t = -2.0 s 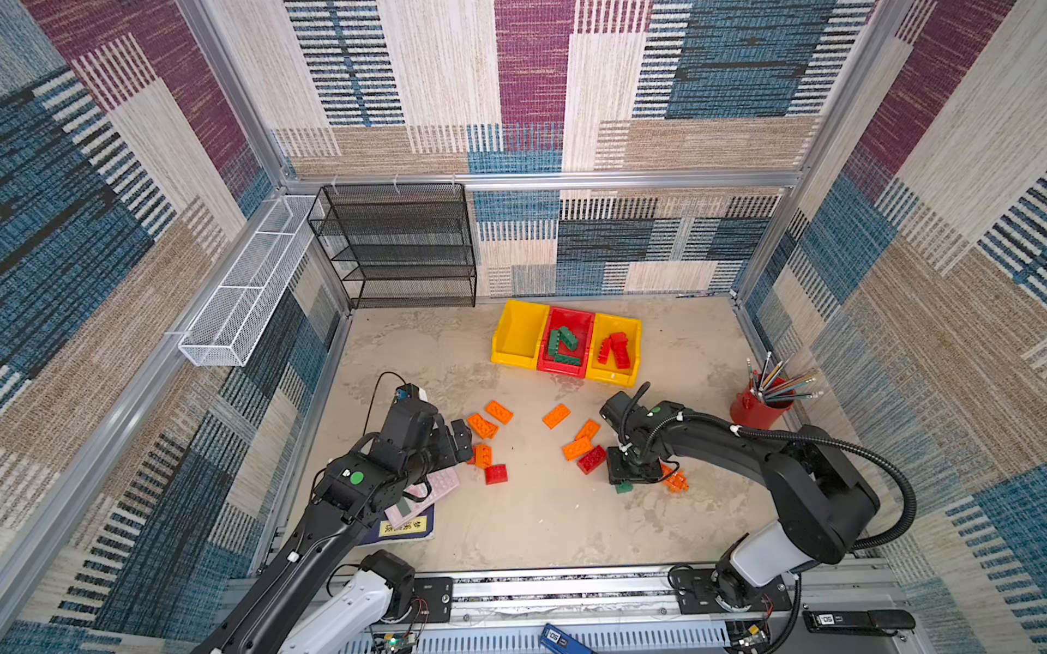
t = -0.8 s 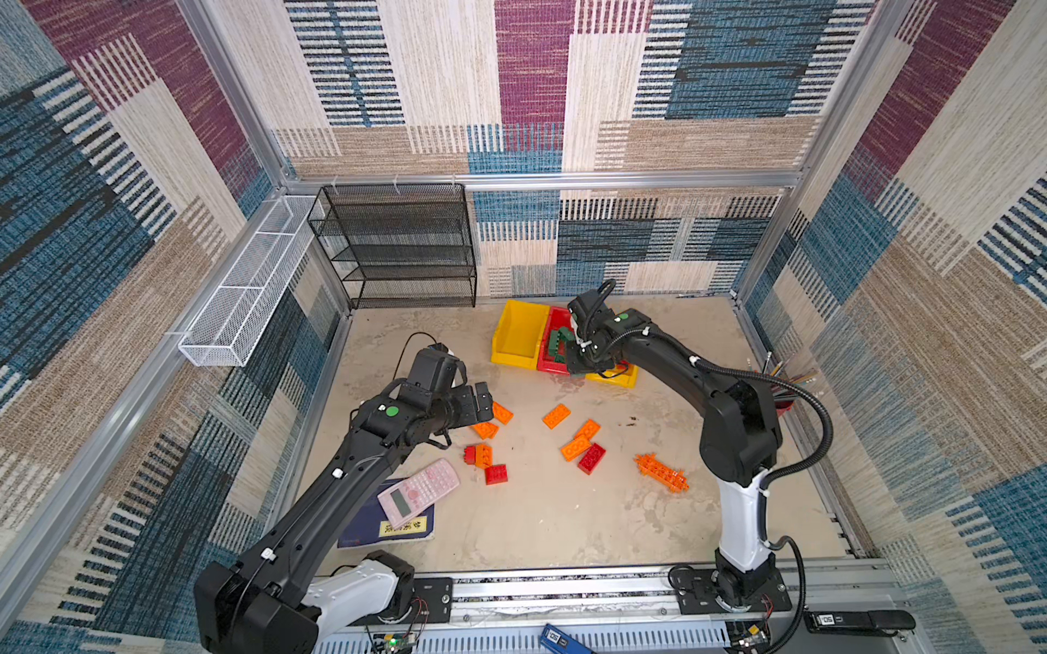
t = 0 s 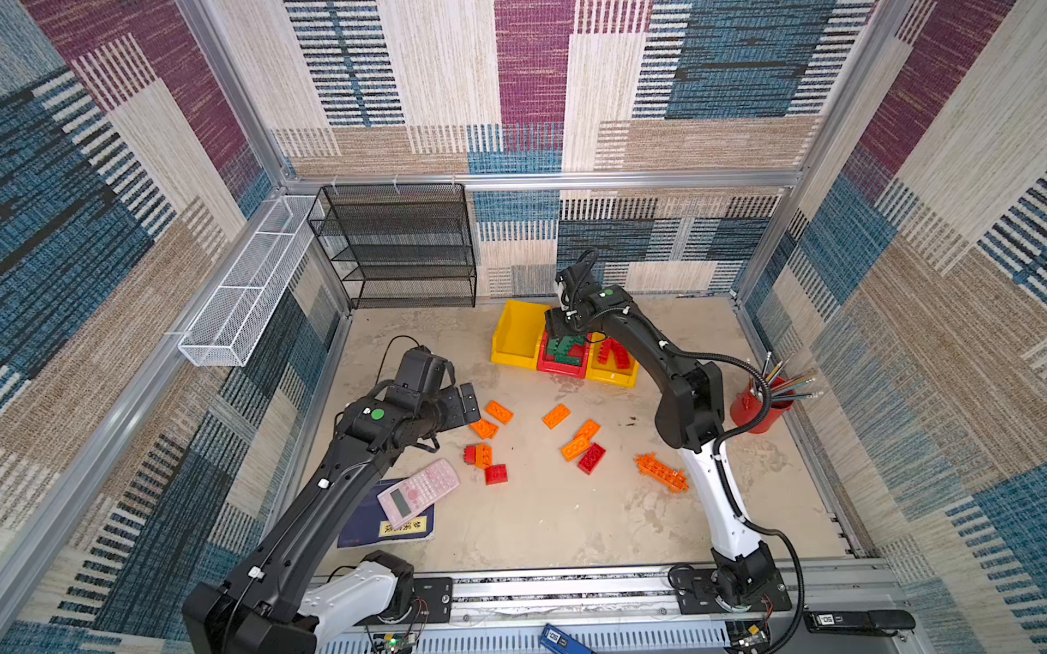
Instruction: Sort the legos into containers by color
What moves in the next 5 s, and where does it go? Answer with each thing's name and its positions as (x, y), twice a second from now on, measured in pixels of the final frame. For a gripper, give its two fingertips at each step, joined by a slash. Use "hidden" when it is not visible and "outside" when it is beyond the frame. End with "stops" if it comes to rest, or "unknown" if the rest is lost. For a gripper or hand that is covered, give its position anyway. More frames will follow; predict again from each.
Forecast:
long red brick: (591, 458) (591, 458) (591, 458) (591, 458) (591, 458) (592, 461) (597, 463) hidden (610, 345) stops
left gripper: (473, 387)/(481, 417) (479, 404)/(486, 433) (483, 420)/(489, 446) (483, 419)/(491, 447) (485, 423)/(489, 449) (485, 426)/(488, 452) (486, 425)/(490, 451) (493, 401)/(497, 429) (489, 384)/(494, 412) (484, 388)/(490, 417) (482, 403)/(488, 431)
right gripper: (546, 316)/(551, 338) (578, 353)/(581, 378) (586, 416)/(589, 444) (580, 436)/(583, 463) (575, 449)/(596, 464) (579, 459)/(602, 467) (586, 465)/(608, 469) (599, 403)/(618, 409) (603, 351)/(619, 359) (600, 331)/(606, 347) (598, 332)/(598, 356)

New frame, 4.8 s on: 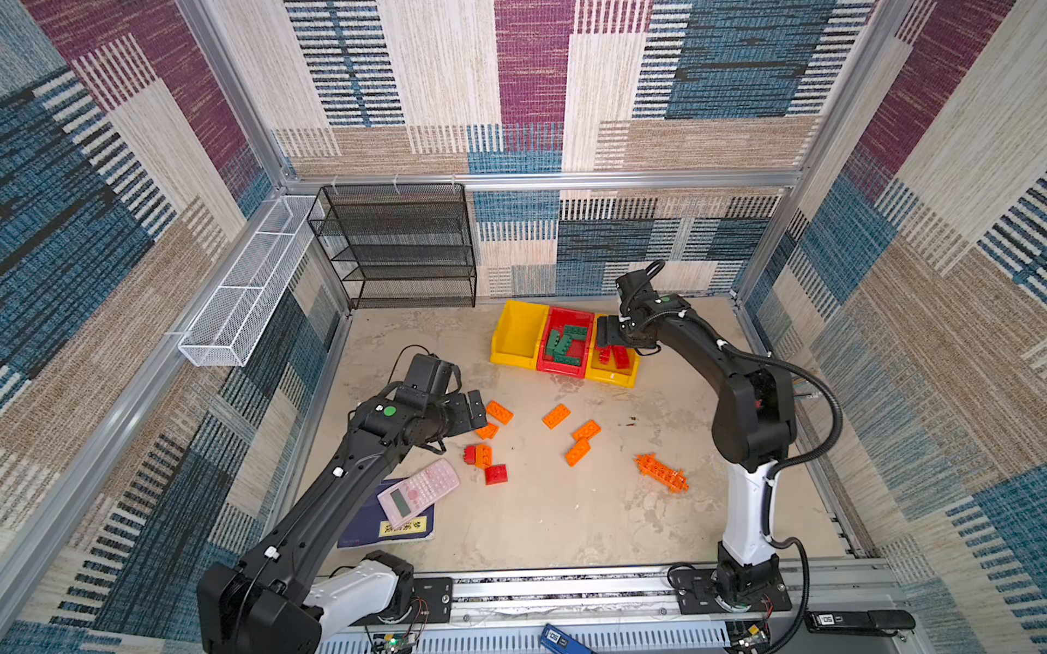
orange brick: (483, 456) (483, 456) (487, 454) (498, 450) (507, 446) stops
left gripper: (481, 394)/(487, 423) (483, 417)/(489, 443) (492, 425)/(497, 450) (511, 413)/(516, 438) (523, 405)/(527, 430) (494, 429)/(505, 444) (462, 466)/(486, 458) (464, 462)/(480, 459) (474, 440)/(488, 438) (515, 381)/(528, 381) (572, 349)/(577, 356)
right gripper: (597, 322)/(597, 345) (600, 347)/(600, 372) (606, 365)/(606, 391) (618, 373)/(618, 401) (627, 378)/(627, 408) (624, 371)/(624, 400) (620, 365)/(619, 393) (621, 368)/(621, 396) (628, 370)/(627, 400) (639, 373)/(638, 404) (647, 376)/(644, 407)

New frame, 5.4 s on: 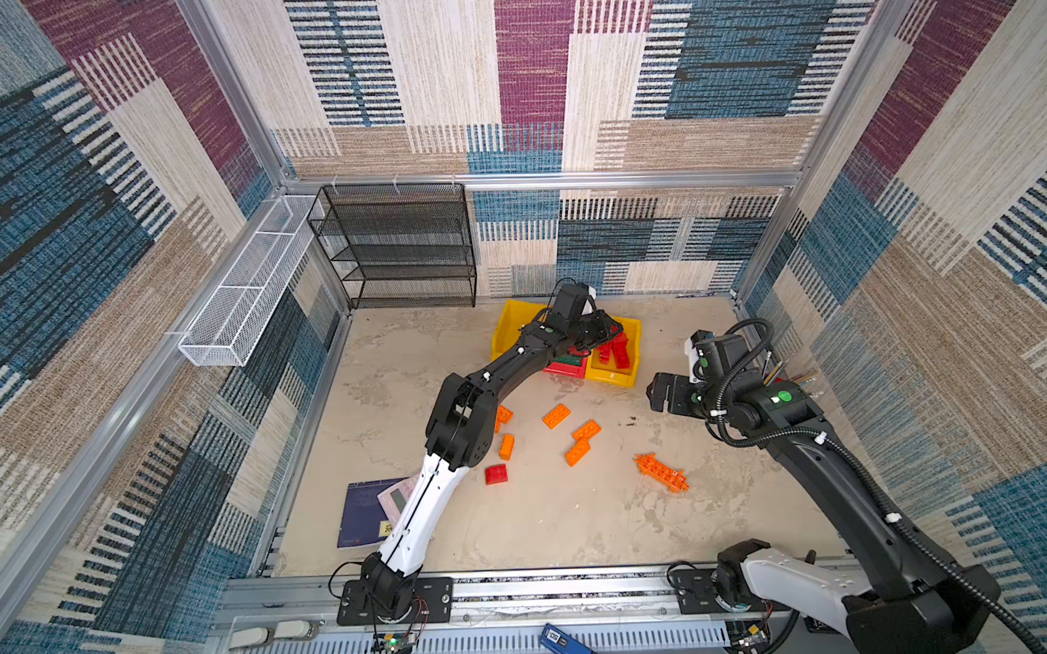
square red brick: (496, 474) (496, 474) (496, 474) (496, 474) (496, 474) (496, 475) (496, 475) (498, 481) (501, 485) (512, 471) (528, 446)
left gripper: (617, 324)/(617, 337) (624, 311)/(626, 327) (617, 306)/(620, 329) (548, 387)/(546, 417) (521, 446)/(511, 474) (519, 466)/(502, 484) (514, 476)/(493, 482) (512, 485)/(492, 483) (512, 487)/(494, 483) (521, 473)/(504, 468) (537, 448)/(520, 443)
right gripper: (653, 378)/(649, 409) (657, 375)/(654, 406) (656, 373)/(654, 404) (631, 363)/(628, 393) (621, 353)/(619, 384) (626, 356)/(624, 387) (633, 365)/(632, 396) (635, 370)/(634, 401) (636, 370)/(634, 401) (639, 368)/(637, 399) (643, 365)/(641, 397)

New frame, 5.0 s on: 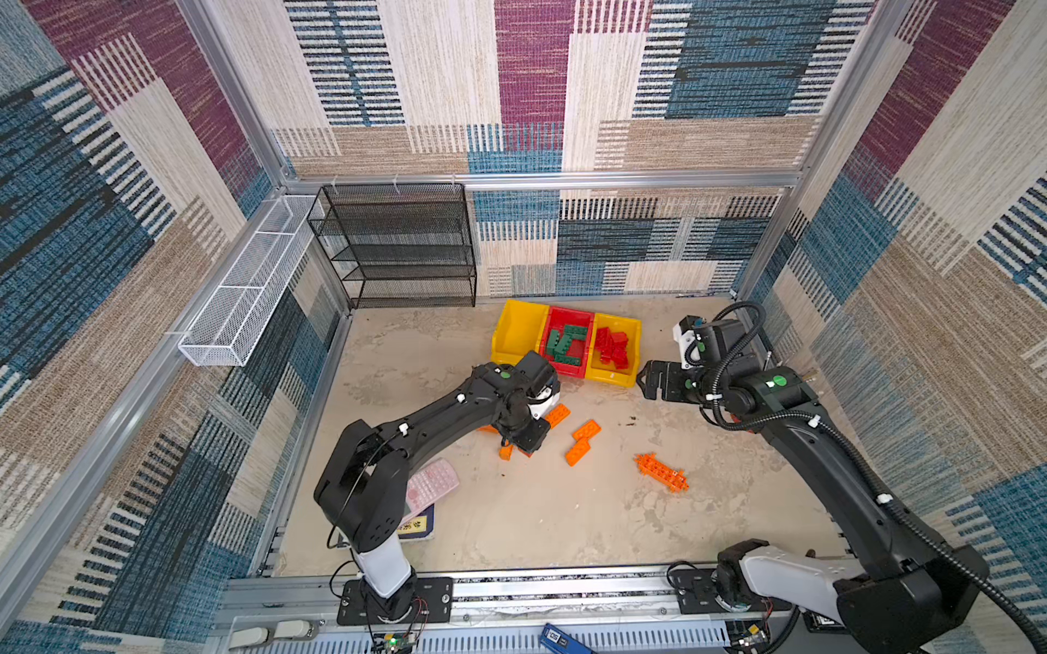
square red brick: (528, 446) (586, 384) (610, 347) stops
left gripper: (537, 448)/(520, 443) (594, 384)/(578, 381) (615, 338)/(609, 353) (619, 326)/(614, 342) (622, 314)/(620, 331) (591, 329)/(590, 350) (537, 363)/(538, 387) (496, 409)/(474, 438) (499, 412)/(473, 432) (502, 409)/(478, 425) (503, 410)/(480, 423)
right gripper: (643, 365)/(641, 397) (659, 376)/(656, 407) (671, 381)/(666, 412) (674, 378)/(669, 409) (678, 376)/(671, 407) (665, 371)/(660, 402) (643, 366)/(640, 396) (628, 352)/(625, 381) (631, 358)/(630, 387) (636, 361)/(633, 391) (638, 366)/(635, 395)

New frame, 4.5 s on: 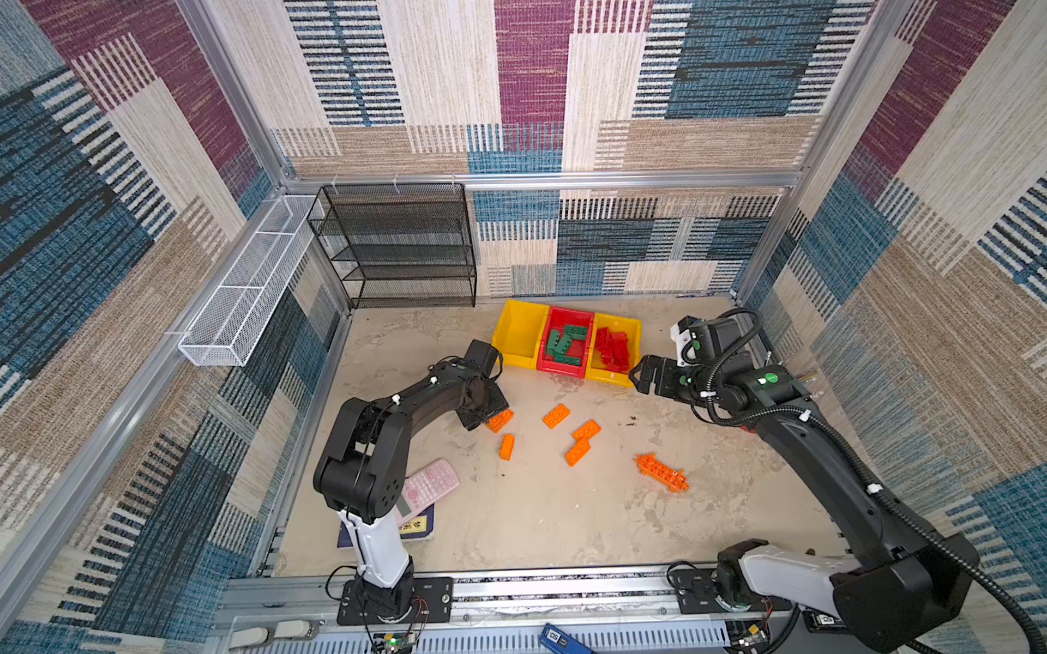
orange brick: (494, 419) (495, 417) (495, 416) (495, 409) (492, 384) hidden (520, 348) hidden hidden hidden hidden
yellow bin: (520, 334) (520, 334) (520, 334) (520, 334) (520, 334) (521, 334) (522, 335) (523, 338) (523, 352) stops
left gripper: (502, 409)/(478, 425) (503, 410)/(480, 423) (503, 411)/(482, 422) (504, 406)/(485, 413) (506, 373)/(490, 377) (526, 337)/(509, 342) (538, 338)/(517, 345) (538, 348)/(517, 355) (541, 373)/(518, 379) (535, 371)/(509, 381) (530, 397)/(503, 409)

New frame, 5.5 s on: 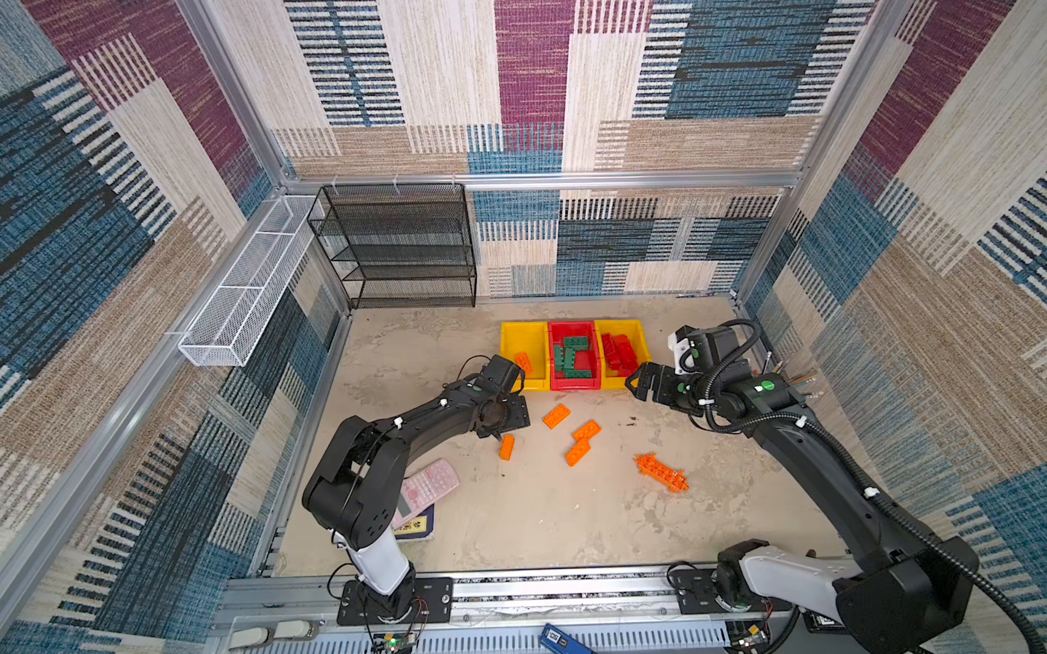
orange brick: (507, 446) hidden hidden hidden (509, 446) hidden hidden (532, 353) stops
left gripper: (525, 423)/(497, 437) (524, 443)/(496, 454) (522, 458)/(496, 468) (519, 457)/(500, 464) (521, 439)/(505, 445) (523, 407)/(505, 414) (525, 379)/(503, 386) (527, 352)/(501, 358) (516, 384)/(491, 392) (504, 417)/(481, 426) (501, 425)/(483, 433)
right gripper: (635, 368)/(631, 397) (630, 371)/(627, 399) (624, 376)/(620, 403) (617, 384)/(612, 410) (617, 379)/(612, 406) (617, 373)/(613, 401) (616, 370)/(612, 396) (615, 366)/(610, 392) (601, 371)/(598, 399) (587, 377)/(585, 406) (578, 383)/(576, 412)

